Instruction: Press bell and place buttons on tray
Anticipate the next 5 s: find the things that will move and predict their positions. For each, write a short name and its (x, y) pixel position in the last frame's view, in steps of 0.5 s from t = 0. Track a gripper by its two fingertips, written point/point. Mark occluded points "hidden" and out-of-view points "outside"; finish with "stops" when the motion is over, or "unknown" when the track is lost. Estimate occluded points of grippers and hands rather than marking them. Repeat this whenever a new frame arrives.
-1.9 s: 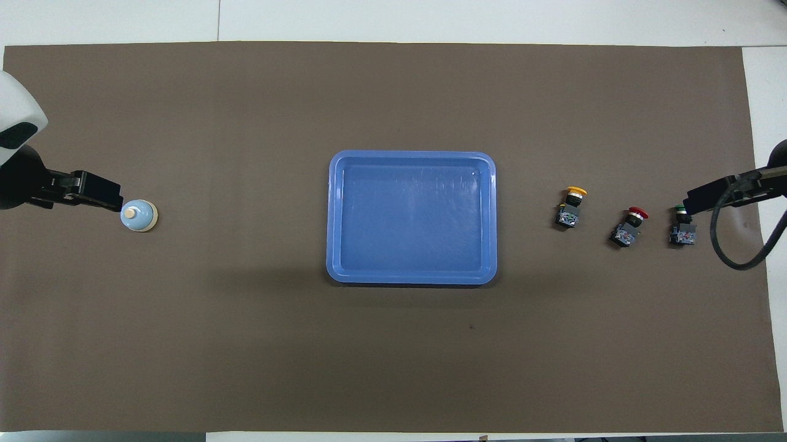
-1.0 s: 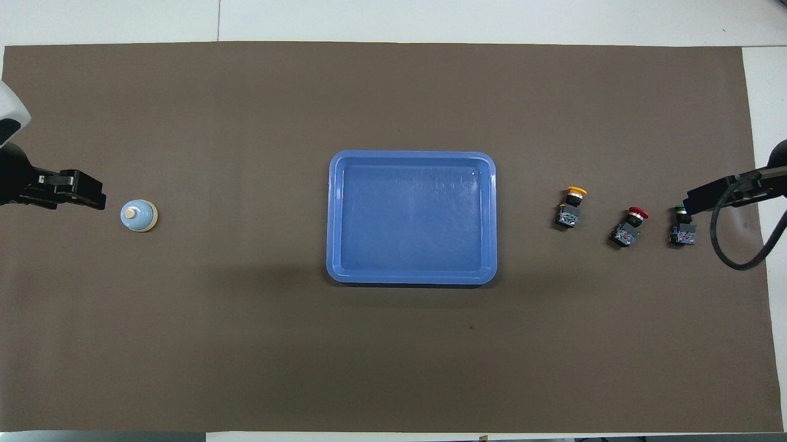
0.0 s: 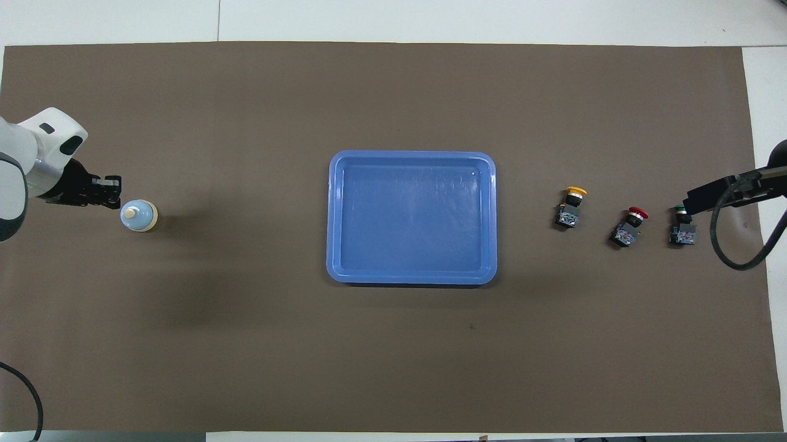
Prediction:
robot's left gripper: (110, 200)/(110, 200) (125, 214)/(124, 214) (118, 207)/(99, 211) (117, 217)/(59, 221) (115, 219)/(56, 222) (115, 215)/(57, 219) (107, 215)/(47, 219) (107, 215)/(46, 218) (106, 215)/(44, 218) stops
robot's right gripper: (757, 192)/(692, 206) (757, 192)/(692, 206) (757, 192)/(692, 206) (757, 192)/(692, 206) (756, 203)/(692, 216) (700, 208)/(640, 214) (626, 216)/(579, 211) (615, 219)/(571, 209) (596, 216)/(554, 207) (582, 212)/(554, 206) (576, 204)/(558, 201)

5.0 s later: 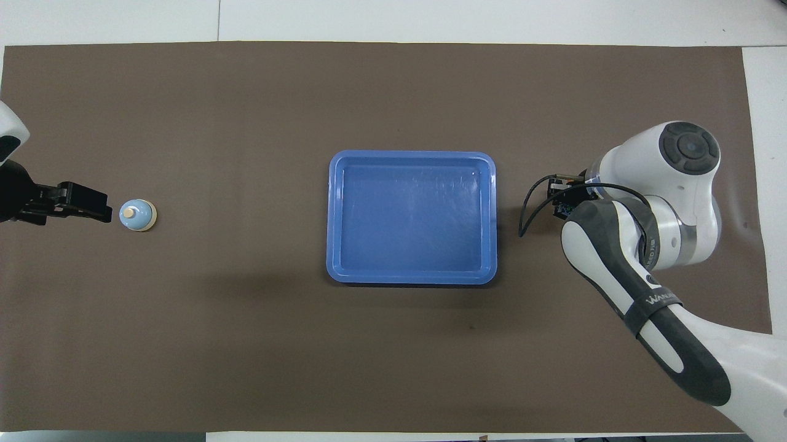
yellow push button: (567, 199) hidden (462, 213) (459, 221) stops
robot's right gripper: (576, 203)/(557, 199) (511, 202)/(490, 203) (473, 213)/(454, 215) (467, 223)/(449, 224) (499, 213)/(456, 211) (612, 197)/(562, 184) (664, 221)/(617, 206) (662, 233)/(619, 217) (658, 234)/(617, 218) (647, 235)/(618, 224) (631, 231)/(612, 224)

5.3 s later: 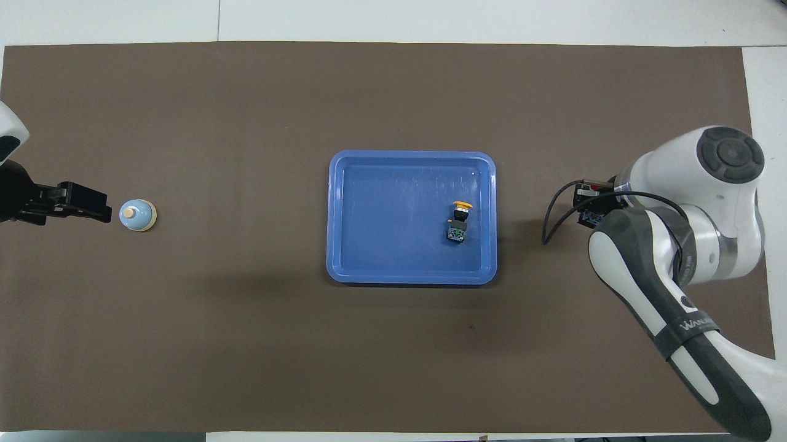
red push button: (595, 205) (529, 192) hidden hidden hidden (409, 217) stops
robot's right gripper: (604, 210)/(583, 206) (515, 197)/(492, 196) (422, 215)/(401, 217) (421, 218)/(401, 220) (433, 217)/(395, 216) (530, 181)/(481, 174) (692, 184)/(639, 180) (761, 220)/(712, 217) (746, 227)/(699, 224) (717, 231)/(673, 229) (696, 230)/(674, 229)

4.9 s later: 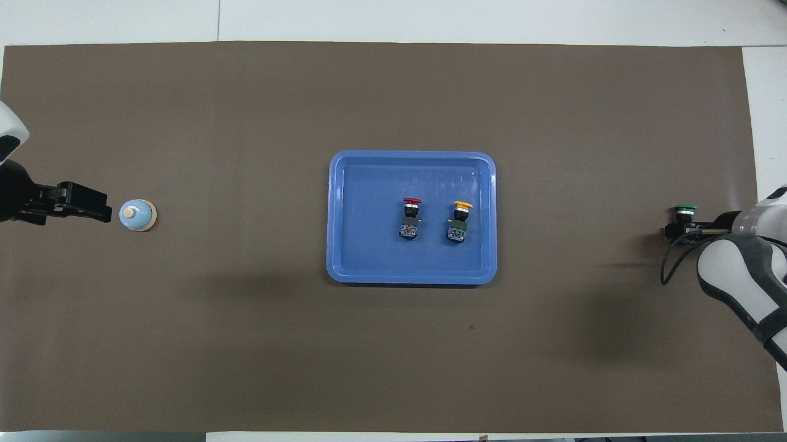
green push button: (682, 226) (666, 207) (593, 176) hidden hidden hidden hidden hidden (368, 227) stops
robot's right gripper: (702, 231)/(671, 230) (680, 213)/(661, 213) (594, 182)/(573, 182) (461, 215)/(440, 216) (402, 216)/(383, 217) (393, 218)/(374, 218) (382, 229)/(364, 229) (396, 229)/(352, 224) (490, 183)/(440, 172) (618, 170)/(560, 172) (696, 204)/(631, 208)

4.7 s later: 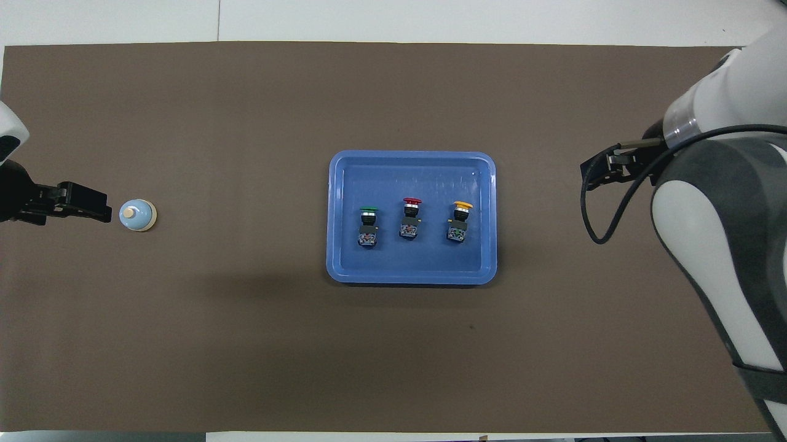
robot's left gripper: (101, 213)/(39, 217) (101, 213)/(39, 217) (101, 213)/(39, 217) (101, 213)/(39, 217) (101, 213)/(39, 217) (101, 213)/(39, 217) (85, 208)/(50, 211) (93, 195)/(92, 195) (116, 209)/(114, 209) (126, 211)/(123, 211) (130, 204)/(92, 208)
robot's right gripper: (655, 179)/(594, 184) (708, 208)/(641, 212) (724, 208)/(656, 210) stops

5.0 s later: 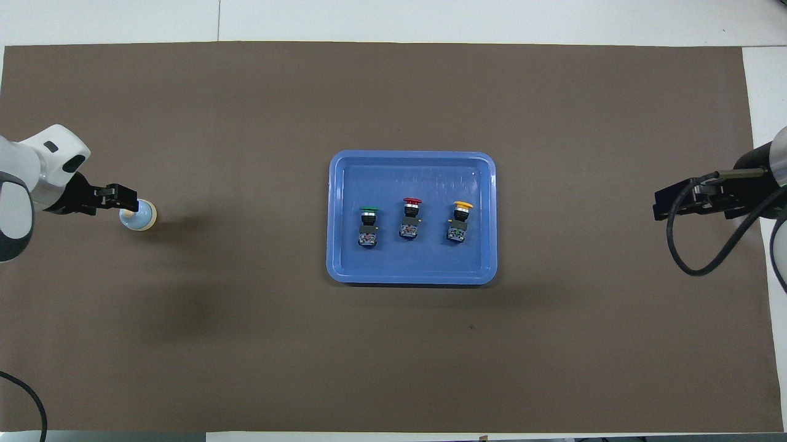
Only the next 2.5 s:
robot's left gripper: (129, 203)/(89, 207) (89, 213)/(30, 215) (85, 219)/(26, 221) (88, 216)/(28, 217) (97, 216)/(35, 215) (93, 208)/(31, 207)

